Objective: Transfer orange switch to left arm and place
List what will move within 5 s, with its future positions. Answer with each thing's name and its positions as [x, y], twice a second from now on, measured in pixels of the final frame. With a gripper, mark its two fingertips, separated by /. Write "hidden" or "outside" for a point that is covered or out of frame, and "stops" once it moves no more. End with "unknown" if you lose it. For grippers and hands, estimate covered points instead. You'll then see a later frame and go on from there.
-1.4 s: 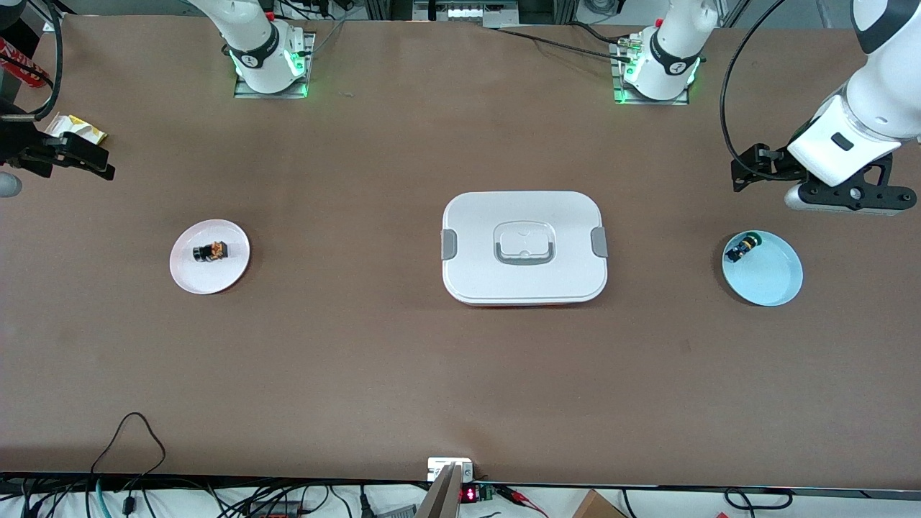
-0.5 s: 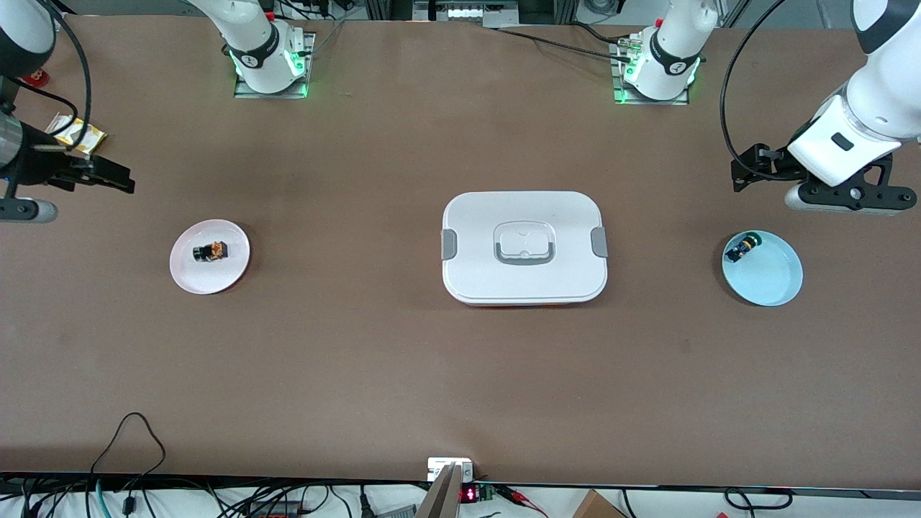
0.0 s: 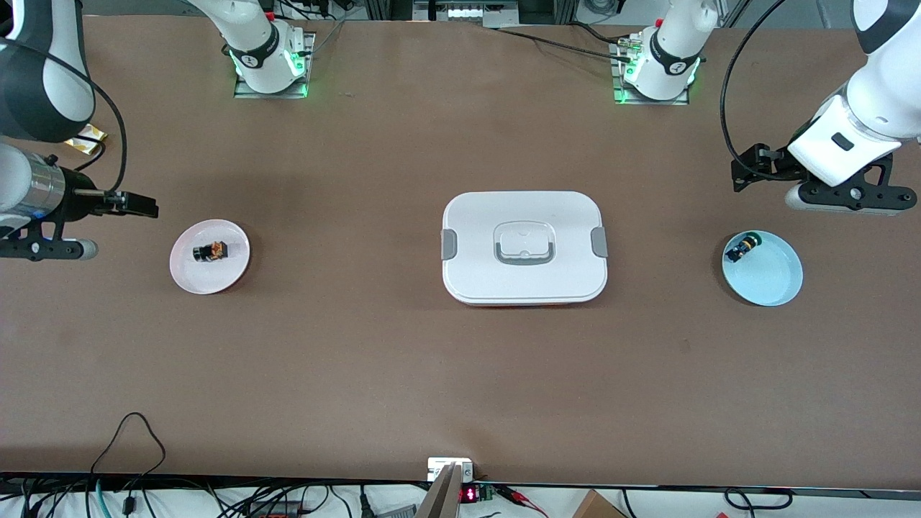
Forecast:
robot's right gripper: [108, 214]/[158, 215] [120, 245]/[167, 248] [143, 260]/[185, 264] [167, 261]/[207, 260] [180, 261]/[219, 255] [185, 263]/[223, 252] stops

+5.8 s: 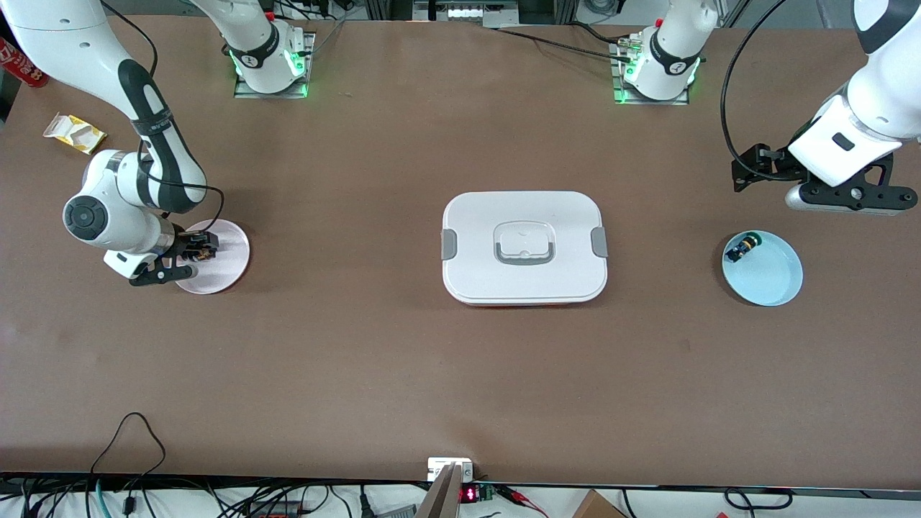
orange and black switch: [203, 250] [209, 257] [196, 267] [186, 272] [198, 272] [248, 267] [309, 248] [375, 214] [435, 184] [481, 170] [510, 167]
robot's left gripper: [738, 186]/[796, 190] [738, 186]/[796, 190] [738, 186]/[796, 190] [738, 187]/[796, 190] [739, 187]/[797, 190] [734, 182]/[791, 186] [717, 165]/[771, 172] [693, 140]/[740, 150] [658, 130]/[693, 144] [628, 129]/[655, 144] [594, 113]/[605, 129]
robot's right gripper: [187, 253]/[214, 249] [194, 263]/[222, 256] [179, 278]/[211, 269] [169, 281]/[204, 270] [182, 281]/[215, 265] [242, 289]/[270, 262] [312, 266]/[328, 227] [375, 237]/[383, 191] [442, 210]/[444, 165] [491, 193]/[492, 147] [521, 188]/[525, 145]

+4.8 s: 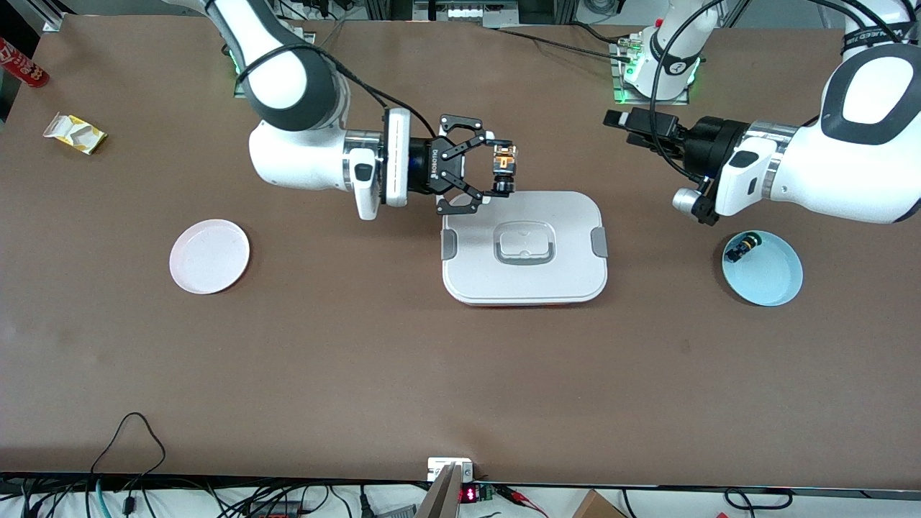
orange and black switch: [504, 168] [519, 164] [528, 159] [528, 158] [528, 161] [527, 162] [527, 163] [527, 160] [528, 160] [562, 178] [605, 202]
robot's left gripper: [607, 117]/[627, 134] [582, 140]/[587, 149] [541, 143]/[550, 152] [538, 148]/[545, 154] [533, 145]/[540, 151] [531, 152]/[537, 157] [528, 150]/[533, 155] [528, 150]/[533, 154] [528, 149]/[533, 154] [542, 157]/[550, 164] [591, 181]/[602, 194]
robot's right gripper: [512, 191]/[514, 147] [526, 187]/[529, 143] [537, 179]/[540, 135] [536, 179]/[540, 135] [535, 181]/[539, 137] [535, 182]/[538, 138] [534, 182]/[538, 138] [534, 183]/[538, 137] [529, 190]/[534, 131] [526, 193]/[531, 134] [493, 211]/[501, 152]

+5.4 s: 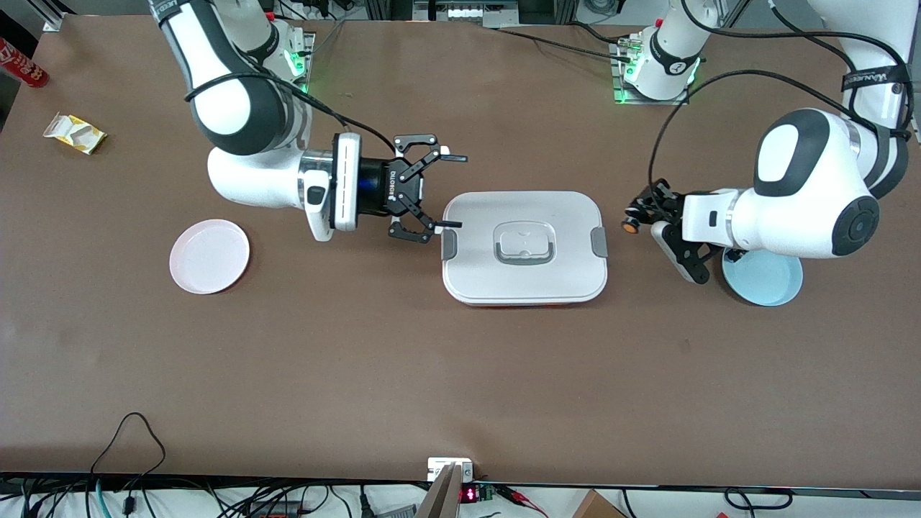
orange and black switch: [638, 220] hidden hidden hidden [771, 286] stops
robot's left gripper: [636, 203]/[646, 217] [710, 222]/[721, 236] [760, 250]/[768, 266] [789, 273]/[795, 289] [784, 278]/[789, 294] [776, 276]/[781, 292] [775, 268]/[783, 297] [780, 245]/[790, 285] [753, 218]/[774, 257] [756, 203]/[787, 244] [738, 200]/[782, 231]
robot's right gripper: [465, 222]/[470, 162] [415, 226]/[414, 168] [358, 223]/[354, 169] [323, 224]/[328, 185] [273, 212]/[289, 186] [229, 192]/[261, 181] [107, 218]/[162, 213] [76, 221]/[131, 221] [69, 200]/[123, 202] [92, 210]/[145, 212] [73, 192]/[127, 194]

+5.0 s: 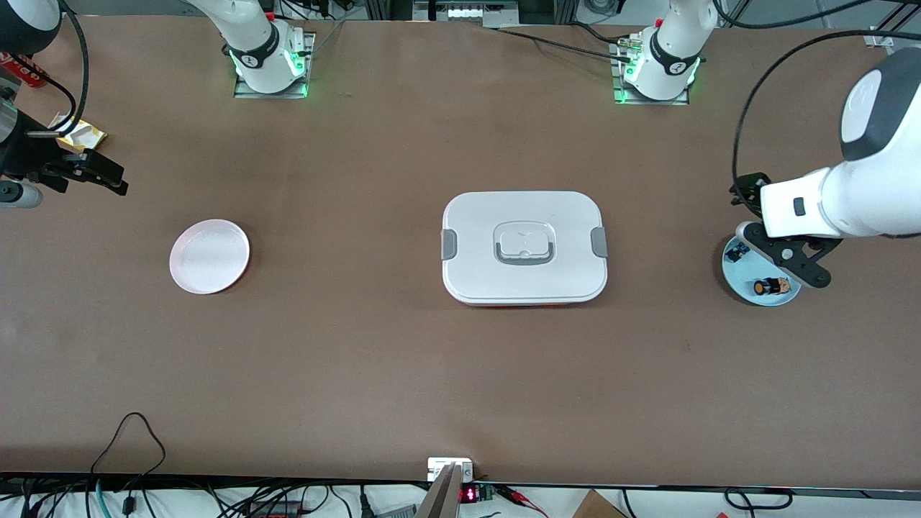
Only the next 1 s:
robot's left gripper: [738, 200]/[782, 231] [737, 221]/[791, 228] [735, 209]/[788, 212]

